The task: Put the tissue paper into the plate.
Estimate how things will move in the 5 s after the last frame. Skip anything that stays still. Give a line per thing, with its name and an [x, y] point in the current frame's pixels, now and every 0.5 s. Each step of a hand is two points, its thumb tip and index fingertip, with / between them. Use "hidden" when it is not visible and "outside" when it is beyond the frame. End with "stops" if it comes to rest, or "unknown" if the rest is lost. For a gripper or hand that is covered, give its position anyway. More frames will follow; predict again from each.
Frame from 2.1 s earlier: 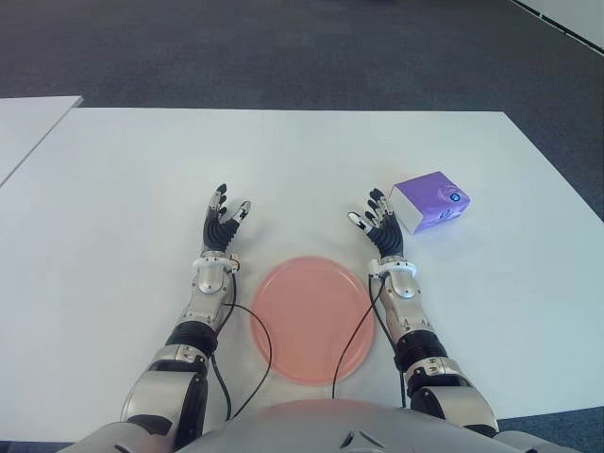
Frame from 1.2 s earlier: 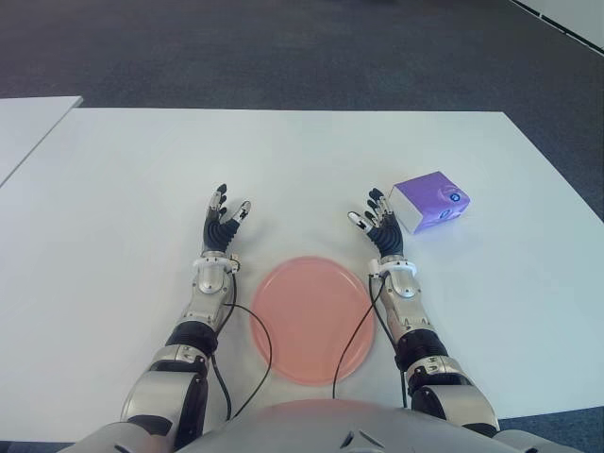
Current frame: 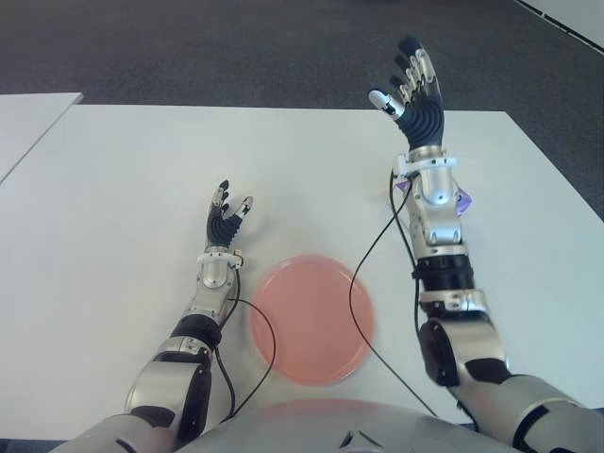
hand on the right: [371, 94]/[407, 42] [407, 8]/[441, 0] [428, 13]/[438, 0] [423, 86]/[416, 38] [425, 162]/[423, 124] [424, 187]/[415, 142] [424, 195]/[412, 150] [425, 200]/[411, 156] [425, 206]/[410, 163] [431, 213]/[416, 170] [439, 218]/[426, 177]

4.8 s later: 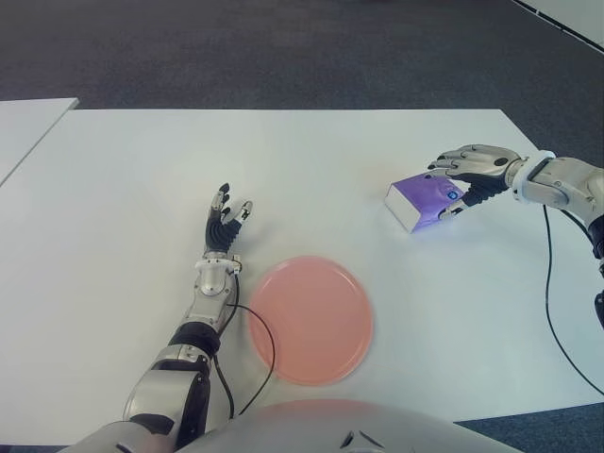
hand on the right: [440, 217]/[426, 176] [438, 219]/[426, 179] [437, 221]/[427, 182] [430, 217]/[422, 177] [427, 211]/[419, 172] [423, 207]/[416, 169] [422, 208]/[416, 171] [423, 212]/[416, 175] [423, 216]/[414, 179] [421, 224]/[412, 185] [411, 229]/[406, 188]

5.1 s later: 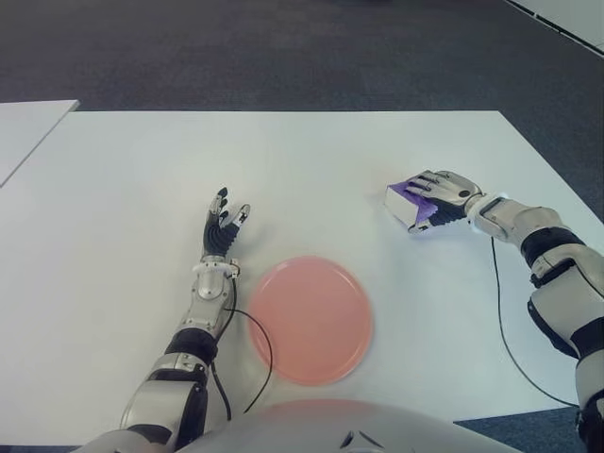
hand on the left: [247, 206]/[223, 190] [247, 207]/[223, 191] [245, 207]/[221, 191] [244, 207]/[219, 191] [242, 207]/[217, 191] [240, 209]/[215, 191] [240, 209]/[213, 191] stops
hand on the right: [410, 230]/[405, 189] [411, 235]/[405, 191] [405, 240]/[398, 193] stops

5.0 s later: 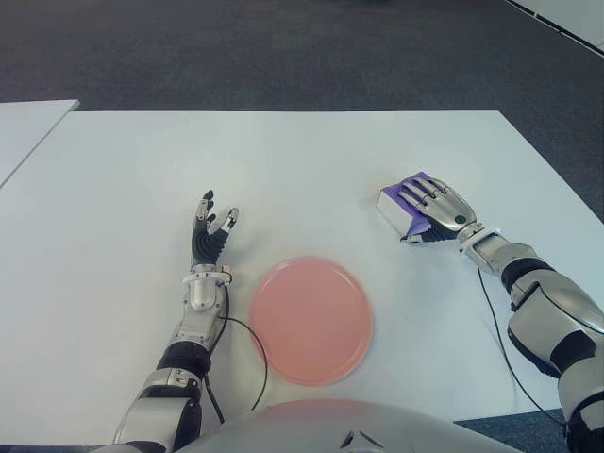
purple tissue pack: [415, 205] [415, 205] [416, 205] [423, 207] [428, 209] [429, 210] [430, 210] [430, 210] [430, 202] [428, 172] [424, 136]
hand on the right: [401, 240]/[398, 193] [401, 240]/[398, 193] [401, 240]/[400, 193] [398, 236]/[412, 193] [396, 232]/[417, 193] [395, 229]/[418, 193] [395, 228]/[419, 192] [395, 226]/[420, 191] [394, 215]/[422, 182] [392, 176]/[430, 148] [395, 138]/[441, 110]

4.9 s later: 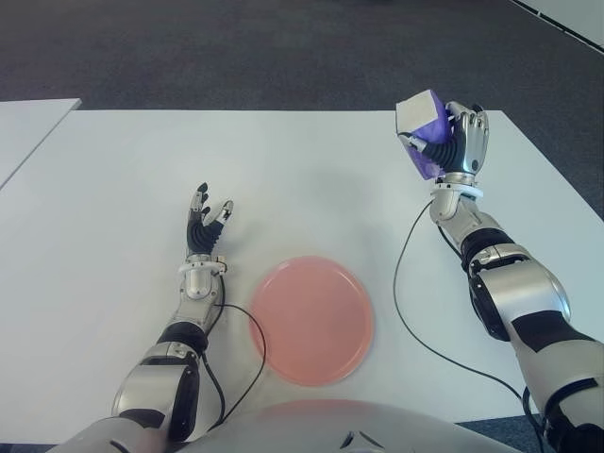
purple tissue pack: [428, 133] [404, 146] [381, 134] [349, 151] [328, 163] [309, 196] [295, 238] [292, 277] [292, 283] [291, 278] [291, 272]
pink plate: [311, 320] [311, 320] [311, 320] [311, 320] [311, 320] [311, 320] [311, 320] [311, 320] [310, 317] [308, 309] [306, 299]
hand on the right: [399, 135]/[446, 108] [378, 151]/[420, 121] [358, 148]/[400, 111] [333, 180]/[366, 127] [320, 207]/[343, 136] [314, 246]/[321, 165] [310, 284]/[299, 201] [306, 316]/[284, 241] [296, 317]/[277, 254] [292, 311]/[274, 254] [290, 306]/[273, 251]

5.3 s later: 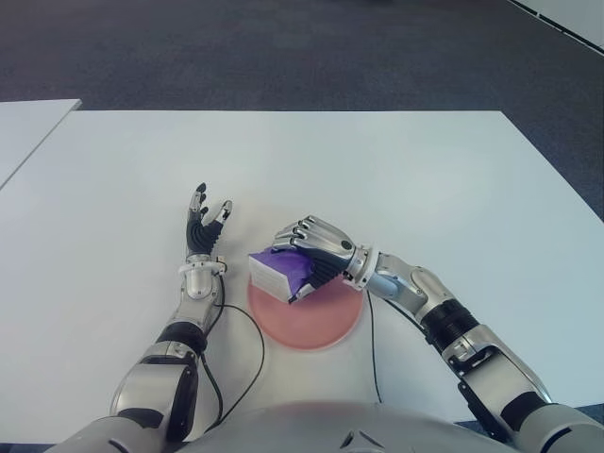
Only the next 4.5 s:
purple tissue pack: [291, 269] [293, 269] [308, 277] [342, 298] [371, 315] [380, 320] [383, 322] [382, 323] [380, 321] [377, 319]
pink plate: [305, 293] [305, 293] [313, 295] [333, 298] [352, 302] [365, 309] [370, 312] stops
hand on the right: [289, 302]/[272, 249] [292, 301]/[275, 247] [307, 306]/[282, 254] [339, 322]/[295, 274] [366, 335]/[306, 293] [373, 340]/[314, 303] [376, 343]/[317, 307] [376, 343]/[316, 308] [371, 336]/[313, 304] [366, 330]/[309, 298]

